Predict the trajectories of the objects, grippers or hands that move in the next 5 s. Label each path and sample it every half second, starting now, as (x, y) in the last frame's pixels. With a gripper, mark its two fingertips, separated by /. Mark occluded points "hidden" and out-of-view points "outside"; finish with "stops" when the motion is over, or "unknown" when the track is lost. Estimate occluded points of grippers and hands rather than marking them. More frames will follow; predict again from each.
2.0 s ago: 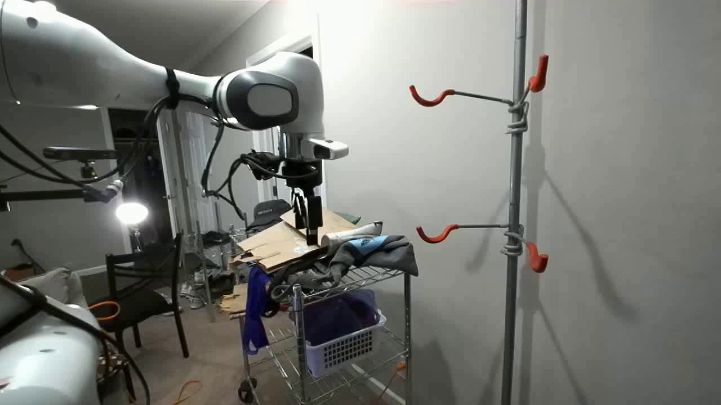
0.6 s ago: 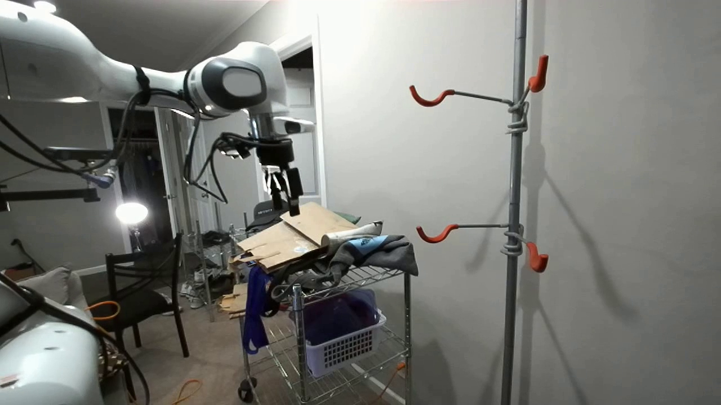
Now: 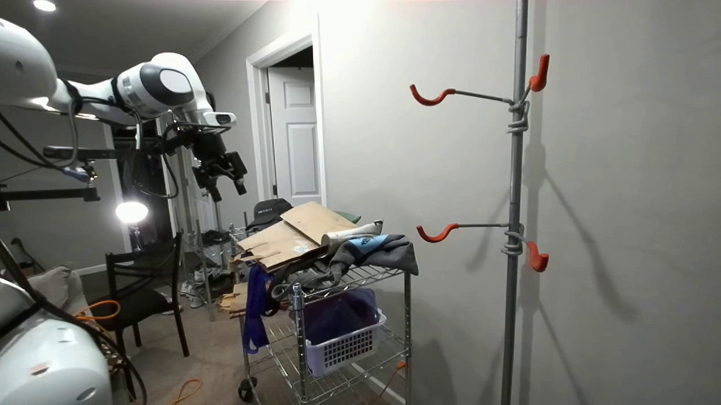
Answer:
brown paper bag: (295, 236) (295, 236) (295, 236) (295, 236) (295, 236) (295, 236) (295, 236) (295, 236) (295, 235) (296, 229) (293, 210)
gripper: (243, 195)/(221, 201) (249, 192)/(224, 203) (248, 191)/(223, 202) (215, 196)/(189, 212) (232, 209)/(211, 231) (241, 232)/(219, 252) (240, 251)/(217, 270) (239, 262)/(225, 272) (237, 266)/(235, 268) (235, 247)/(234, 248) (231, 197)/(230, 198)

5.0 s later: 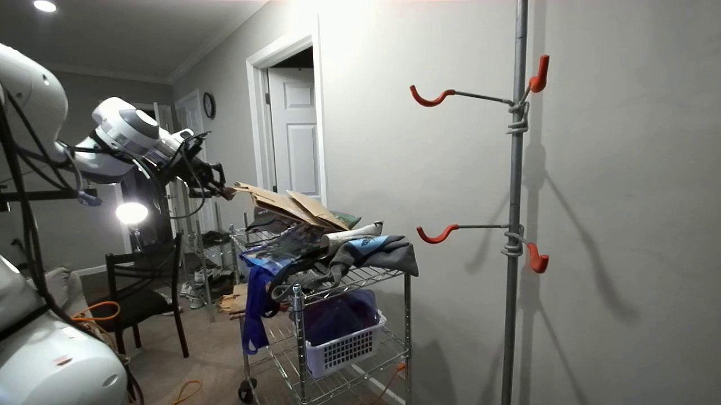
brown paper bag: (293, 210) (290, 197) (269, 187) (268, 189) (295, 246) (320, 299) (328, 305) (336, 312) (347, 319) (381, 322) (415, 326)
gripper: (231, 197)/(230, 198) (232, 166)/(231, 167) (225, 128)/(225, 129) (236, 115)/(235, 116) (275, 150)/(273, 152) (298, 205)/(297, 207) (298, 230)/(296, 231) (303, 233)/(301, 234) (303, 233)/(301, 234) (316, 243)/(314, 243) (361, 241)/(358, 242)

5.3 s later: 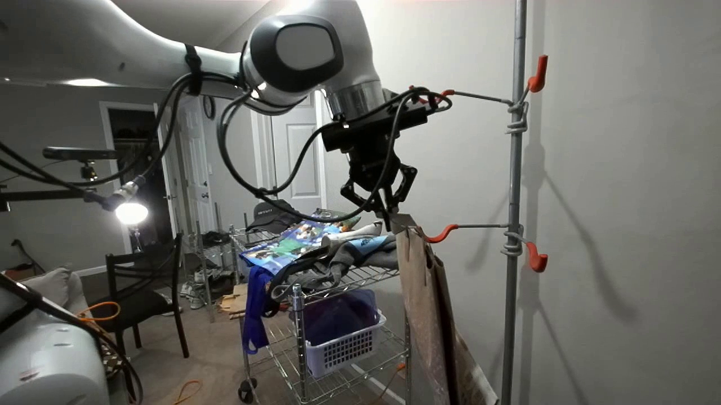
brown paper bag: (438, 328) (490, 325) (502, 327) (504, 331) (506, 335) (525, 335) (543, 335) (561, 335) (559, 334) (557, 334) (562, 332)
gripper: (393, 230)/(391, 230) (435, 228)/(432, 229) (448, 240)/(445, 241) (450, 240)/(448, 240) (478, 247)/(476, 247) (500, 226)/(498, 226) (527, 245)/(525, 246) (539, 245)/(537, 245) (528, 248)/(526, 249) (510, 253)/(509, 253) (535, 238)/(535, 239)

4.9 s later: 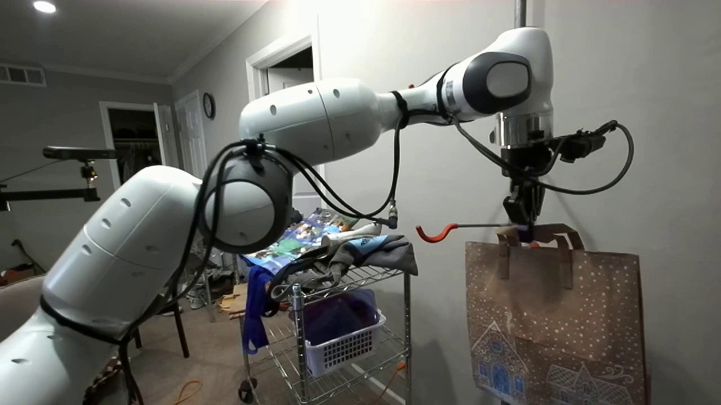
brown paper bag: (555, 333) (580, 329) (584, 334) (577, 332) (572, 331) (578, 335) (585, 335) (580, 337) (570, 331) (552, 320) (529, 322)
orange-tipped metal hook: (534, 254) hidden (546, 255) (547, 256) (548, 256) (551, 256) (556, 257) (555, 258) (555, 256) hidden (558, 256)
gripper: (527, 243)/(526, 244) (554, 235)/(554, 236) (559, 242)/(559, 243) (558, 256)/(558, 257) (560, 257)/(560, 258) (561, 244)/(561, 245) (565, 251)/(565, 252) (554, 258)/(554, 259) (553, 246)/(553, 248) (532, 239)/(532, 240) (518, 250)/(517, 251)

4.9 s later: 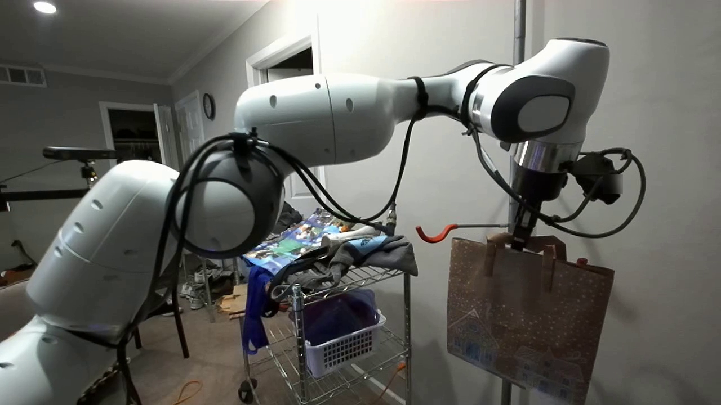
brown paper bag: (528, 321) (536, 327) (547, 311) (528, 306) (453, 332) (415, 319) (425, 307) (432, 301) (428, 304) (423, 308) (421, 310)
gripper: (518, 249)/(518, 250) (524, 253)/(523, 254) (527, 223)/(526, 224) (485, 221)/(483, 222) (424, 249)/(422, 249) (392, 243)/(390, 243) (402, 223)/(401, 224) (413, 231)/(412, 231) (410, 233)/(409, 233) (423, 219)/(422, 219) (424, 221)/(422, 221)

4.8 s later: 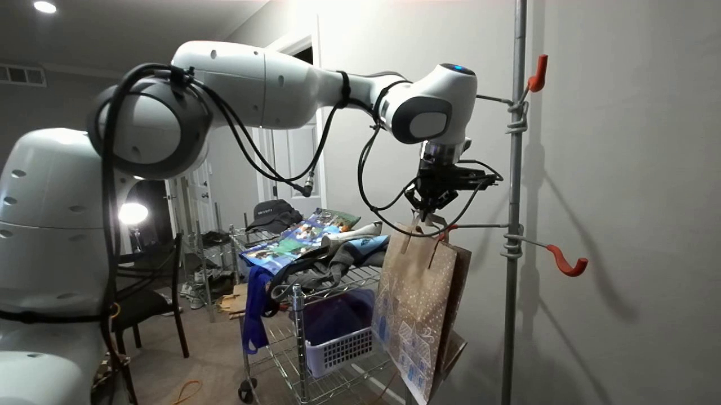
brown paper bag: (420, 311) (423, 310) (426, 309) (429, 309) (432, 309) (436, 312) (441, 314) (441, 318) stops
gripper: (425, 221)/(424, 221) (422, 220)/(420, 220) (412, 221)/(411, 221) (417, 222)/(416, 222) (435, 217)/(433, 217) (439, 220)/(430, 220) (449, 218)/(424, 218) (459, 213)/(426, 215) (464, 201)/(429, 207) (461, 192)/(424, 206) (430, 195)/(396, 212)

